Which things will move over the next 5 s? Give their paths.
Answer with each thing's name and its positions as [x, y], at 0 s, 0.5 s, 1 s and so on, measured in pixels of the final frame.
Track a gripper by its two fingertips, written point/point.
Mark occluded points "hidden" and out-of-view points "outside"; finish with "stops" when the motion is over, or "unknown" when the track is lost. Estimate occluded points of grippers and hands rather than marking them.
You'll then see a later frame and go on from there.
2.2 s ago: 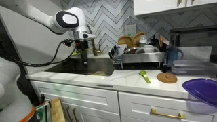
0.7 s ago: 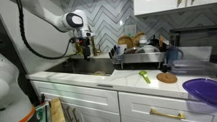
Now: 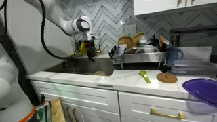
gripper: [93, 62]/[91, 61] [94, 62]/[91, 61] [93, 66]/[92, 63] [94, 65]/[93, 62] [96, 68]/[94, 64] [98, 72]/[96, 68] [99, 73]/[98, 69] [99, 75]/[98, 72] [99, 76]/[98, 75] [99, 73]/[99, 72] [97, 66]/[97, 65]

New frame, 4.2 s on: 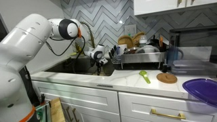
gripper: [98, 75]/[98, 74] [99, 70]/[98, 69] [97, 65]/[96, 64] [96, 67]/[96, 66] [97, 69]/[96, 69] [99, 67]/[98, 65] [101, 67]/[97, 65] [100, 69]/[94, 69] [100, 72]/[95, 73] [100, 74]/[100, 74] [101, 73]/[101, 73]

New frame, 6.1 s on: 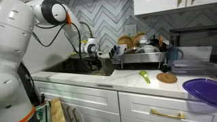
large clear plastic container: [98, 75] [98, 75] [98, 75] [98, 75] [98, 75] [99, 74] [98, 73] [94, 69] [91, 66] [90, 64] [87, 61]
small clear plastic container: [99, 73] [99, 73] [99, 73] [99, 73] [99, 73] [99, 73] [97, 72] [93, 68] [90, 64] [89, 63] [86, 60]
gripper: [99, 70]/[92, 69] [96, 70]/[89, 69] [94, 72]/[87, 70] [93, 75]/[86, 74] [95, 76]/[90, 76] [94, 74]/[93, 74] [93, 71]/[93, 71] [90, 68]/[89, 68] [86, 64]/[86, 64] [86, 64]/[86, 64] [85, 62]/[84, 62]

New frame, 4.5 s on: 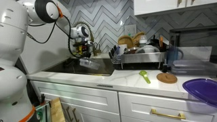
large clear plastic container: [90, 64] [88, 61] [88, 60] [89, 64] [93, 67] [98, 70] [103, 73] [108, 74] [110, 74] stops
small clear plastic container: [89, 63] [86, 60] [86, 59] [87, 63] [91, 66] [96, 68] [100, 71] [106, 71] [108, 71] stops
gripper: [86, 64]/[86, 64] [85, 62]/[84, 62] [85, 62]/[85, 62] [86, 65]/[86, 65] [89, 65]/[89, 66] [93, 70]/[93, 70] [97, 72]/[96, 72] [103, 71]/[102, 72] [106, 71]/[103, 72] [108, 66]/[101, 69] [108, 61]/[100, 65]

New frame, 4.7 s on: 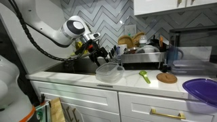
small clear plastic container: [108, 72] [108, 72] [108, 72] [108, 72] [108, 72] [107, 72] [108, 71] [107, 70] [107, 67] [109, 63] [110, 58]
gripper: [108, 62]/[100, 66] [108, 62]/[100, 65] [108, 63]/[98, 63] [112, 64]/[101, 64] [116, 68]/[104, 67] [116, 73]/[108, 71] [114, 74]/[113, 74] [116, 71]/[115, 71] [112, 69]/[111, 68] [112, 65]/[112, 64] [117, 60]/[116, 60]

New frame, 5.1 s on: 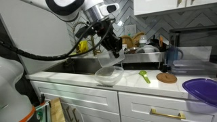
small clear plastic container: [111, 58] [115, 48] [119, 38] [123, 32] [128, 34] [131, 36] [133, 38] [135, 40] [136, 42] [135, 43] [135, 44]
gripper: [118, 58]/[118, 58] [129, 31]/[129, 32] [128, 31]/[128, 31] [129, 31]/[128, 31] [129, 34]/[128, 34] [136, 36]/[136, 36] [136, 37]/[136, 37] [138, 40]/[137, 40] [138, 41]/[137, 41] [138, 41]/[137, 41] [142, 29]/[141, 31]

